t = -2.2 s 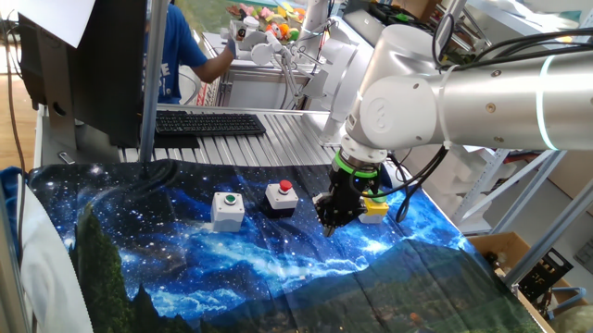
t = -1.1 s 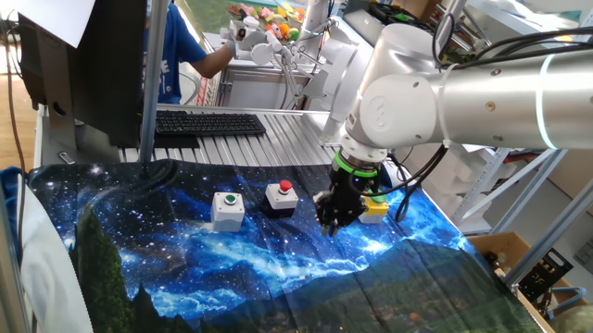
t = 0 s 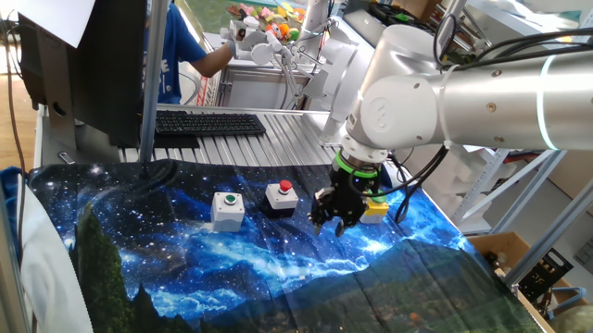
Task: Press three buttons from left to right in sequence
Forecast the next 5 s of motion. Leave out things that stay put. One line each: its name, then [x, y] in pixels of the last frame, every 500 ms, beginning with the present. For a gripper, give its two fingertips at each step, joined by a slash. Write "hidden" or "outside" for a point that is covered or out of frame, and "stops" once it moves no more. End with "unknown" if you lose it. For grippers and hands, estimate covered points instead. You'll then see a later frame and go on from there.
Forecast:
black two-finger robot gripper: [316, 234]/[338, 236] [321, 236]/[334, 237] [325, 235]/[328, 236] [328, 228]/[330, 229] [328, 231]/[331, 232] [329, 234]/[332, 235] [330, 235]/[333, 236] [329, 235]/[333, 236] [328, 232]/[332, 233] [328, 226]/[332, 227] [328, 220]/[332, 221]

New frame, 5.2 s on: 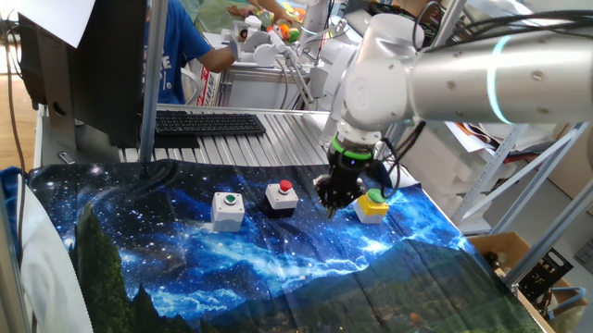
black two-finger robot gripper: [328, 217]/[332, 218] [333, 206]/[336, 207] [340, 194]/[344, 195] [351, 182]/[354, 183] [357, 181]/[360, 182] stops

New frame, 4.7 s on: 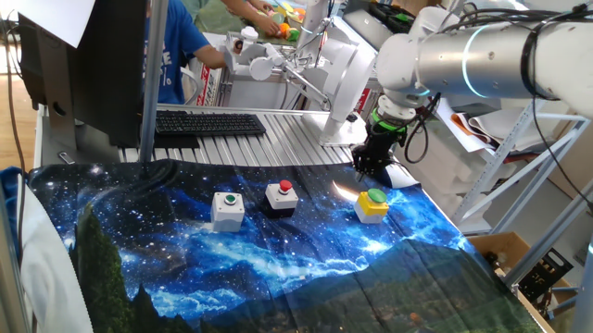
black two-finger robot gripper: [357, 181]/[360, 182] [355, 179]/[359, 180] [353, 179]/[357, 180] [352, 179]/[356, 180] [352, 173]/[356, 174] [357, 165]/[360, 166] [362, 163]/[366, 164] stops

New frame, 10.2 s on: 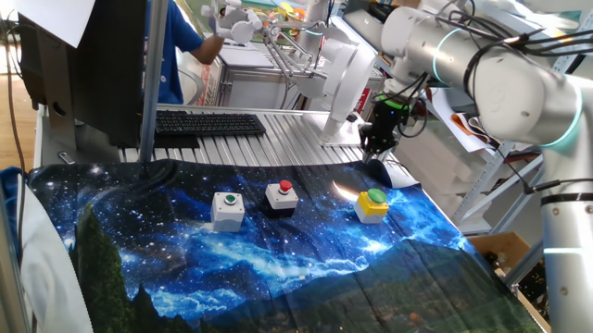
black two-finger robot gripper: [364, 162]/[368, 163] [366, 160]/[370, 161] [374, 166]/[378, 167] [379, 169]/[383, 170] [384, 179]/[387, 180] [384, 177]/[387, 178] [383, 180]/[386, 181] [383, 178]/[386, 179] [382, 181]/[385, 182] [380, 183]/[384, 184] [377, 188]/[381, 189]

